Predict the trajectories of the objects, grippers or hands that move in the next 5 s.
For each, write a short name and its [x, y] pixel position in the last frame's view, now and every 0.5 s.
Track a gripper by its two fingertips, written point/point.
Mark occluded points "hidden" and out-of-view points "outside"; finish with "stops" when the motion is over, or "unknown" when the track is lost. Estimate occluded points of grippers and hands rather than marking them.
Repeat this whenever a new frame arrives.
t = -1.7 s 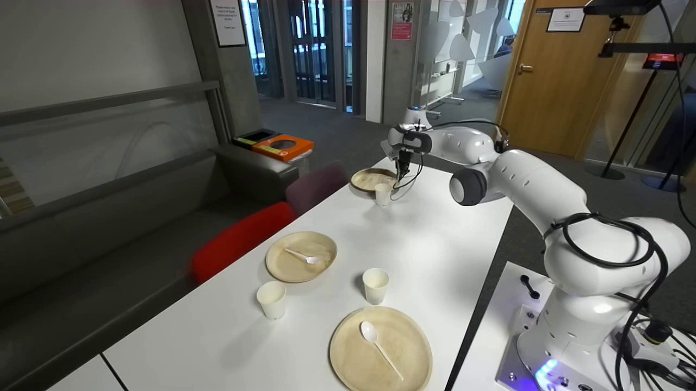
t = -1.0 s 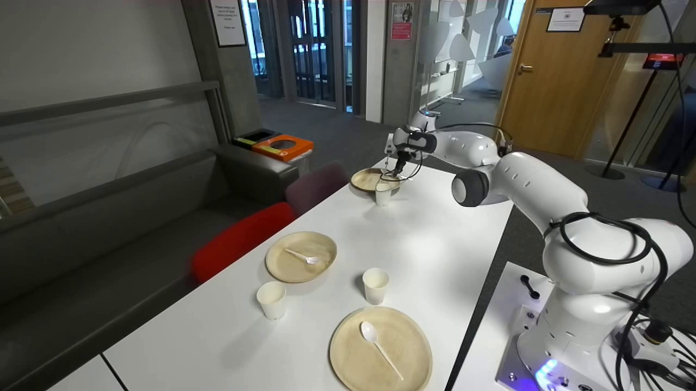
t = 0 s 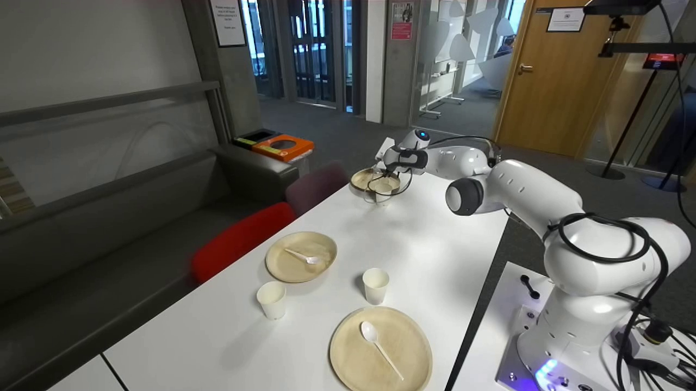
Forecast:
round wooden plate: [374, 180] [375, 180] [378, 179] [382, 176] [385, 177] [387, 178] [388, 181] [391, 185] [397, 191] [393, 202] [391, 205]
white paper cup: [383, 193] [383, 193] [383, 193] [383, 194] [383, 194] [383, 195] [383, 195] [384, 199] [387, 211] [390, 218] [390, 219]
gripper: [385, 176]/[385, 175] [383, 180]/[383, 179] [384, 185]/[384, 184] [385, 189]/[386, 188] [387, 192]/[387, 191] [393, 195]/[393, 194] [397, 197]/[397, 196] [399, 201]/[399, 200] [414, 209]/[413, 208] [420, 210]/[419, 210] [414, 202]/[413, 201]

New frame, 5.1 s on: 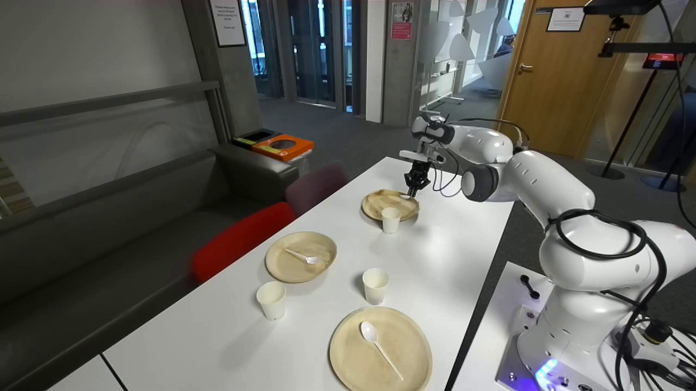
gripper: [412, 199]/[410, 198] [402, 197]/[401, 197] [404, 200]/[402, 200] [412, 197]/[411, 197] [411, 192]/[410, 193] [407, 196]/[406, 197] [405, 202]/[404, 203] [405, 207]/[404, 208] [404, 207]/[403, 208] [401, 205]/[400, 206] [399, 205]/[398, 206]

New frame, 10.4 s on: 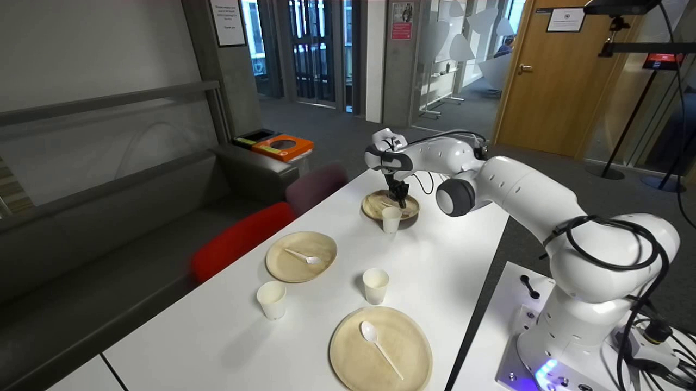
white plastic spoon: [398, 207] [397, 209] [396, 209] [395, 209] [395, 209] [394, 209] [392, 209] [390, 209] [383, 211] stops
gripper: [405, 208]/[405, 208] [405, 210]/[404, 210] [403, 207]/[402, 207] [400, 204]/[400, 205] [397, 203]/[397, 203] [394, 205]/[393, 205] [391, 204]/[391, 204] [389, 205]/[389, 205] [383, 206]/[383, 206] stops

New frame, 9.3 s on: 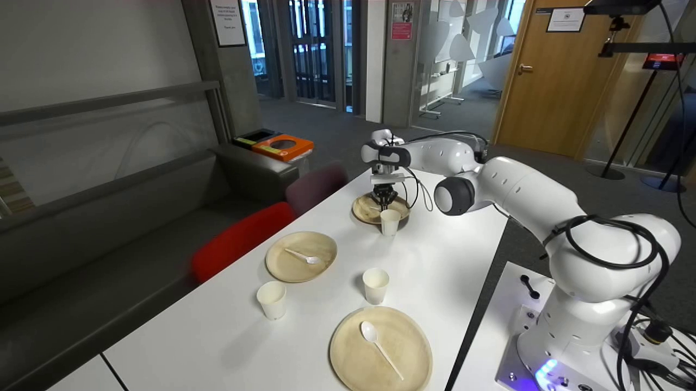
gripper: [385, 213]/[385, 213] [386, 213]/[386, 213] [386, 212]/[386, 212] [386, 211]/[386, 211] [386, 209]/[386, 209] [396, 205]/[396, 205] [410, 205]/[410, 205] [416, 212]/[416, 212] [409, 220]/[409, 220] stops

